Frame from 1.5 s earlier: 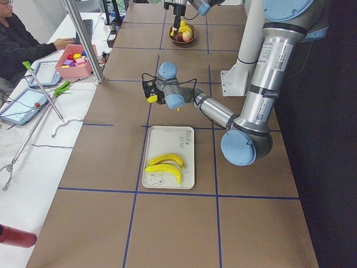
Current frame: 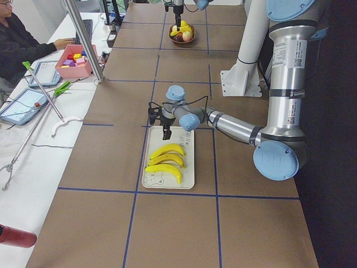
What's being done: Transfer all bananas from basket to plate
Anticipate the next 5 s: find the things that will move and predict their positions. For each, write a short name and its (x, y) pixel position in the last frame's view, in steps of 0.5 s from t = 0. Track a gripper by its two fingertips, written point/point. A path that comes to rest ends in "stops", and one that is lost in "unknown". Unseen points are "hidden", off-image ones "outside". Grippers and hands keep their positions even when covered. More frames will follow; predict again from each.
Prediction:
yellow banana: (181, 30) (181, 30) (181, 30) (181, 30) (181, 30) (177, 30) (172, 33) (166, 36) (168, 43) (171, 50) (173, 57)
robot's left gripper: (164, 139)/(162, 126) (164, 124)/(162, 111) (163, 122)/(161, 109) (163, 121)/(161, 109) (164, 121)/(161, 108) (164, 121)/(161, 108) (162, 115)/(160, 103) (163, 92)/(160, 80) (163, 74)/(158, 61) (165, 64)/(160, 51) (170, 63)/(165, 50)
robot's right gripper: (178, 31)/(177, 25) (182, 25)/(181, 20) (184, 27)/(183, 23) (184, 30)/(183, 26) (184, 31)/(183, 29) (181, 25)/(181, 23) (175, 21)/(174, 21) (169, 36)/(168, 35) (171, 52)/(171, 53) (176, 58)/(175, 58) (176, 58)/(175, 58)

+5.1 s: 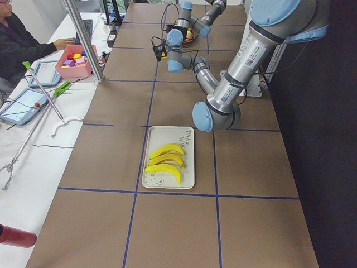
yellow banana: (173, 58) (173, 58) (173, 60) (171, 64) (168, 69) (169, 88) (171, 112) (172, 128) (171, 135) (170, 137) hidden
robot's left gripper: (170, 63)/(165, 51) (170, 63)/(165, 51) (168, 61)/(166, 54) (167, 60)/(166, 56) (163, 66)/(162, 62) (159, 94)/(158, 90) (163, 120)/(162, 117) (165, 129)/(164, 125) (167, 135)/(164, 127) (166, 136)/(163, 124) (159, 148)/(160, 133)
robot's right gripper: (176, 58)/(175, 58) (176, 58)/(175, 58) (176, 58)/(176, 58) (177, 57)/(176, 58) (179, 51)/(177, 53) (179, 43)/(177, 44) (172, 38)/(172, 37) (168, 33)/(166, 28) (168, 21)/(165, 15) (172, 12)/(169, 7) (176, 7)/(175, 3)

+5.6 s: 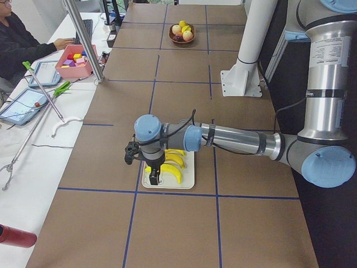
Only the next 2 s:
robot's left gripper: (157, 183)/(161, 164) (162, 199)/(164, 178) (161, 199)/(164, 178) stops
robot's right gripper: (175, 5)/(175, 1) (176, 3)/(176, 0) (177, 3)/outside outside outside

